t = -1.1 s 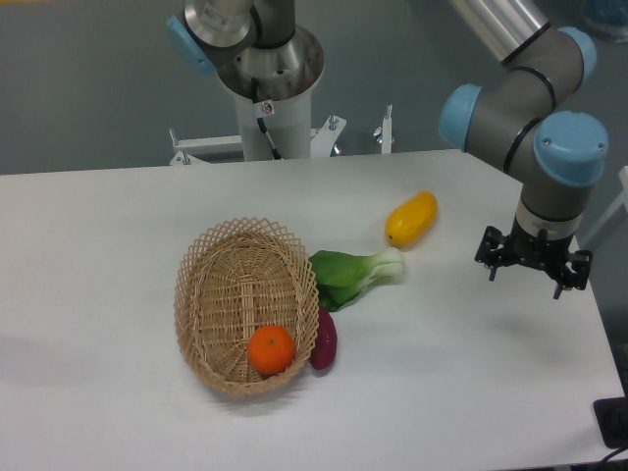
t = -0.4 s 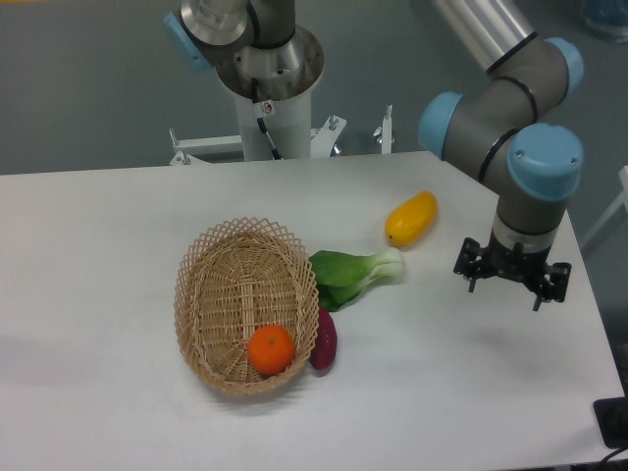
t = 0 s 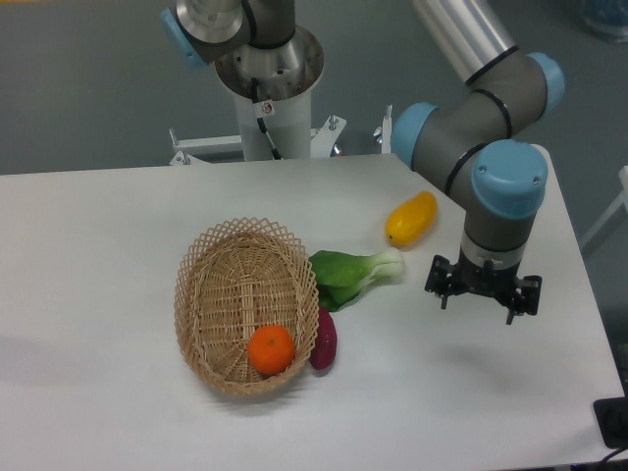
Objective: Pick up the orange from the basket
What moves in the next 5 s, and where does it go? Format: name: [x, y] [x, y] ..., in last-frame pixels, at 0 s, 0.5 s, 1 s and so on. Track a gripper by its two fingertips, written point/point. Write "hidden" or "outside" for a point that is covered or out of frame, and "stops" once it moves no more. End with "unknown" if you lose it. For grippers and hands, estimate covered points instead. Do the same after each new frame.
orange: [271, 349] [271, 349] [271, 349] [271, 349] [271, 349] [271, 349] [271, 349] [266, 350] [265, 343] [316, 331] [433, 306]
gripper: [509, 318]/[449, 303] [491, 323]/[431, 313] [446, 333]/[387, 321] [357, 337]/[304, 320] [324, 339]/[272, 321] [306, 342]/[254, 326] [293, 350]/[242, 334] [289, 354]/[242, 338] [277, 346]/[252, 338] [323, 336]/[296, 328] [452, 310]/[423, 303]

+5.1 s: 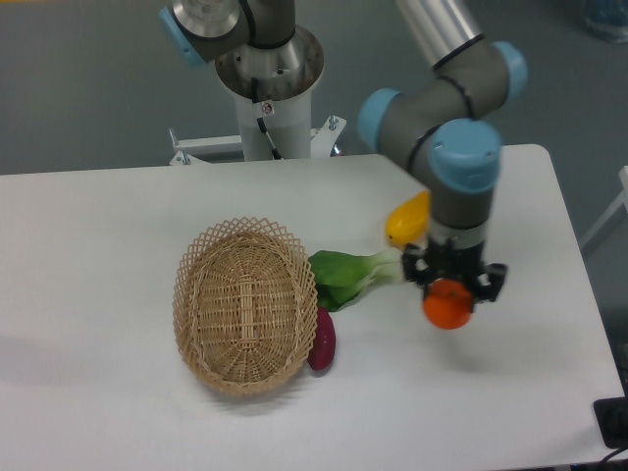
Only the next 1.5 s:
orange: [447, 303] [496, 293] [512, 291] [514, 290]
gripper: [465, 305]/[436, 298] [520, 295]/[490, 286] [529, 297]/[498, 286] [532, 295]/[500, 285]

